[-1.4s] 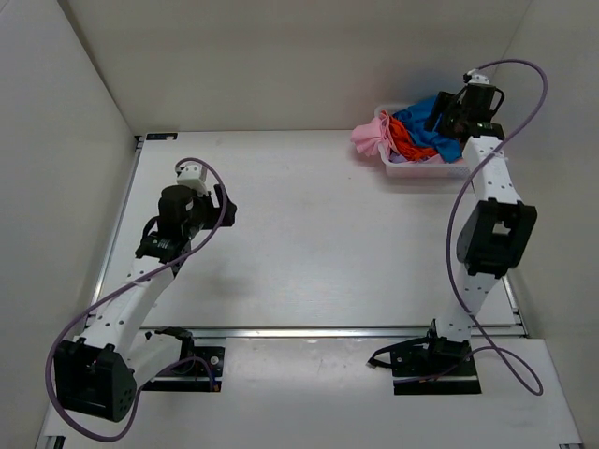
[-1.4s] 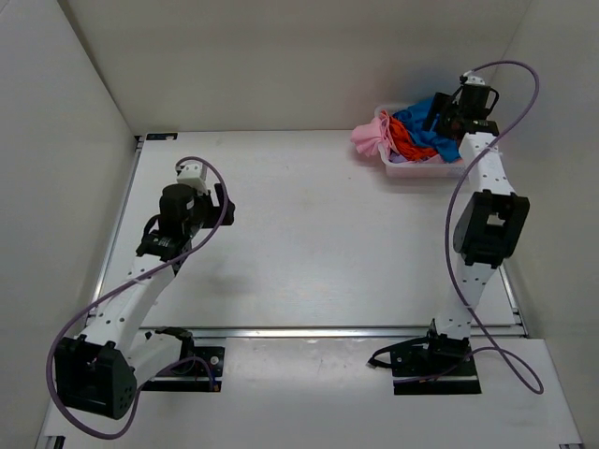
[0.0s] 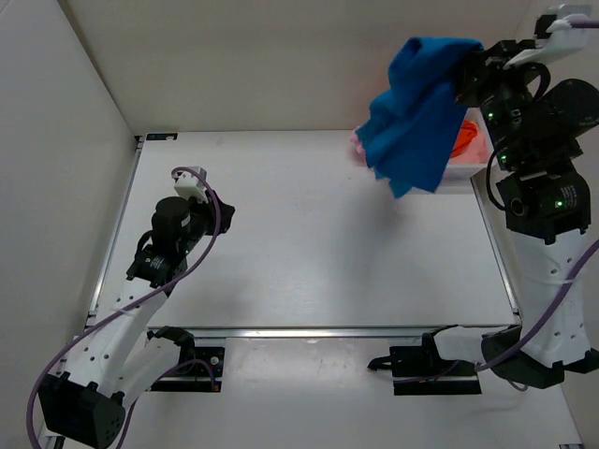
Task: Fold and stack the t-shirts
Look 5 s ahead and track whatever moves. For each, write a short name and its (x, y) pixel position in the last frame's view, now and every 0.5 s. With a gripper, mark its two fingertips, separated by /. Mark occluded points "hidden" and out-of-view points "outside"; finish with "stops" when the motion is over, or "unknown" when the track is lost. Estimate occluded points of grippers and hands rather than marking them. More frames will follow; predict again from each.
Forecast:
blue t-shirt: (418, 114) (345, 237) (340, 243) (340, 243) (340, 243) (328, 238) (307, 230) (305, 227) (302, 198) (279, 170) (276, 194)
robot's left gripper: (225, 207)/(233, 207) (214, 205)/(228, 205) (249, 224)/(264, 224) (296, 215)/(312, 214) (320, 207)/(330, 206) (283, 181)/(283, 181) (247, 185)/(247, 185) (234, 190)/(234, 190) (217, 156)/(217, 156) (162, 72)/(162, 72) (209, 111)/(209, 111)
robot's right gripper: (447, 48)/(452, 48) (319, 146)/(340, 143) (358, 181)/(371, 180) (365, 224)/(378, 225) (372, 225)/(386, 228) (360, 239)/(381, 242) (342, 278)/(361, 280) (322, 291)/(324, 291) (385, 174)/(389, 175) (451, 121)/(455, 120) (362, 134)/(365, 134)

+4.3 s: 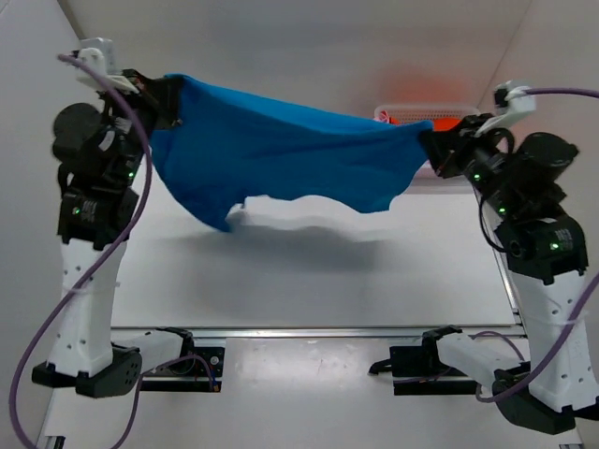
blue t-shirt: (279, 152) (279, 210) (270, 154) (272, 131) (298, 223) (305, 228) (309, 227) (307, 227) (309, 226) (310, 227) (311, 230)
robot's left gripper: (178, 75)/(178, 75) (192, 99)/(192, 99) (196, 71)/(196, 71) (199, 138)/(199, 138) (206, 229)/(228, 228) (221, 268)/(235, 268) (230, 282)/(246, 283) (234, 302)/(252, 302) (237, 290)/(237, 290) (217, 260)/(217, 260) (205, 259)/(205, 259)
robot's right gripper: (422, 132)/(426, 132) (382, 126)/(385, 125) (363, 103)/(366, 102) (387, 133)/(390, 133) (385, 256)/(388, 257) (395, 256)/(398, 257) (408, 234)/(411, 235) (405, 233)/(408, 234) (405, 234)/(407, 235) (393, 271)/(396, 272) (394, 300)/(397, 301)

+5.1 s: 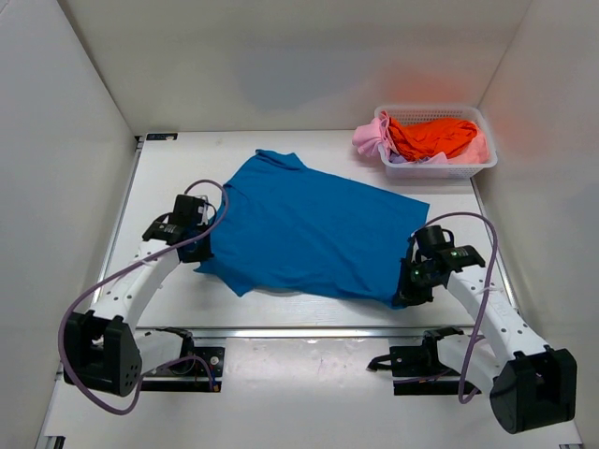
robot's left gripper: (205, 257)/(205, 257) (205, 229)/(205, 229) (218, 208)/(218, 208) (224, 201)/(224, 201) (225, 198)/(225, 198) (225, 194)/(225, 194) (221, 187)/(232, 185) (235, 219)/(246, 219) (240, 237)/(249, 239) (222, 268)/(233, 272) (217, 185)/(230, 184)
robot's right gripper: (394, 304)/(397, 305) (393, 310)/(396, 310) (398, 307)/(401, 308) (398, 300)/(401, 301) (399, 290)/(402, 291) (405, 281)/(407, 282) (405, 278)/(422, 285) (390, 251)/(407, 256) (390, 247)/(406, 251) (382, 234)/(398, 237) (380, 212)/(397, 213)

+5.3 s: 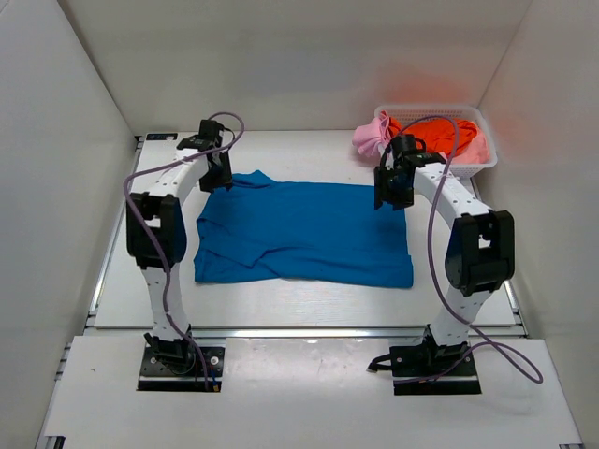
robot's left gripper: (214, 191)/(228, 189) (214, 180)/(228, 177) (226, 175)/(231, 174) (228, 175)/(228, 175) (228, 169)/(228, 169) (227, 175)/(227, 175) (219, 181)/(219, 181) (212, 186)/(212, 186) (205, 189)/(205, 189) (199, 191)/(199, 191) (199, 192)/(199, 192)
robot's right gripper: (377, 208)/(394, 208) (380, 215)/(396, 216) (381, 213)/(396, 215) (390, 198)/(406, 202) (389, 194)/(404, 199) (391, 192)/(405, 196) (390, 192)/(405, 196) (386, 191)/(401, 194) (379, 187)/(395, 191) (381, 188)/(395, 190) (383, 192)/(392, 192)

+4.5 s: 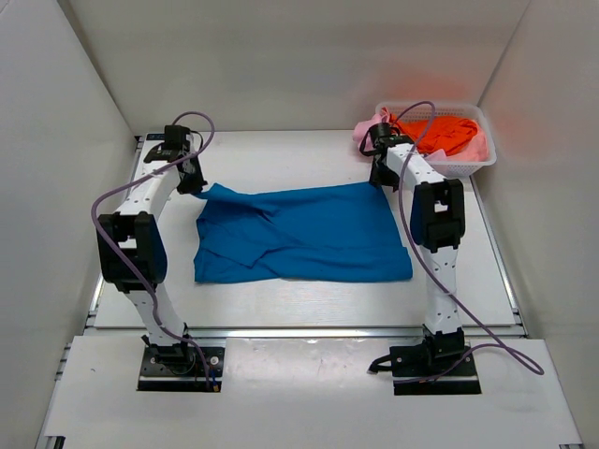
blue t-shirt: (300, 234) (300, 234) (300, 234) (300, 234) (300, 234) (300, 234) (300, 234) (300, 235) (300, 241) stops
robot's left gripper: (199, 191)/(199, 191) (199, 192)/(199, 192) (199, 192)/(199, 192) (200, 192)/(200, 192) (200, 193)/(200, 193) (200, 194)/(200, 194) (199, 194)/(199, 194) (199, 191)/(199, 191) (202, 211)/(202, 211) (202, 236)/(202, 236) (200, 238)/(200, 238)
robot's right gripper: (382, 188)/(395, 190) (383, 192)/(392, 192) (374, 191)/(382, 191) (367, 179)/(378, 179) (366, 179)/(378, 178) (365, 180)/(377, 180) (372, 181)/(374, 181) (376, 190)/(378, 190) (385, 202)/(388, 202) (386, 228)/(389, 229) (396, 235)/(398, 236)

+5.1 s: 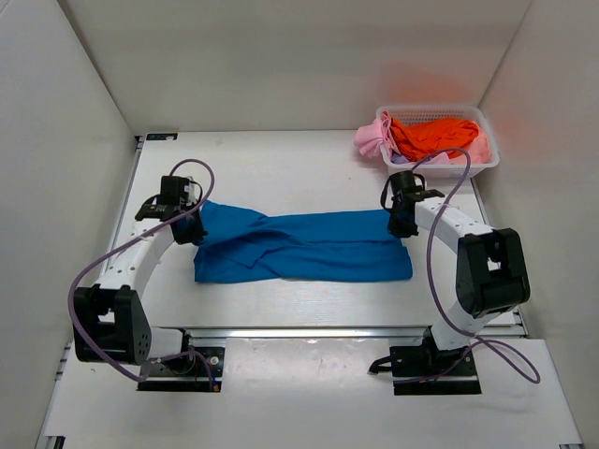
blue t-shirt: (300, 246) (300, 247) (300, 247) (305, 243) (293, 223) (282, 226) (278, 235) (279, 239) (279, 239) (279, 239) (281, 246)
robot's left gripper: (202, 238)/(202, 238) (208, 239)/(208, 239) (205, 246)/(219, 244) (238, 242)/(246, 240) (244, 174)/(248, 173) (256, 172)/(261, 171) (262, 163)/(268, 163) (243, 148)/(262, 146) (235, 293)/(255, 290) (239, 315)/(256, 309) (251, 323)/(251, 323)
robot's right gripper: (397, 235)/(399, 235) (395, 233)/(398, 233) (386, 225)/(390, 226) (377, 219)/(380, 220) (356, 251)/(358, 251) (315, 274)/(317, 274) (307, 296)/(309, 296) (320, 278)/(333, 278) (331, 300)/(346, 301) (314, 308)/(326, 310) (317, 324)/(319, 324)

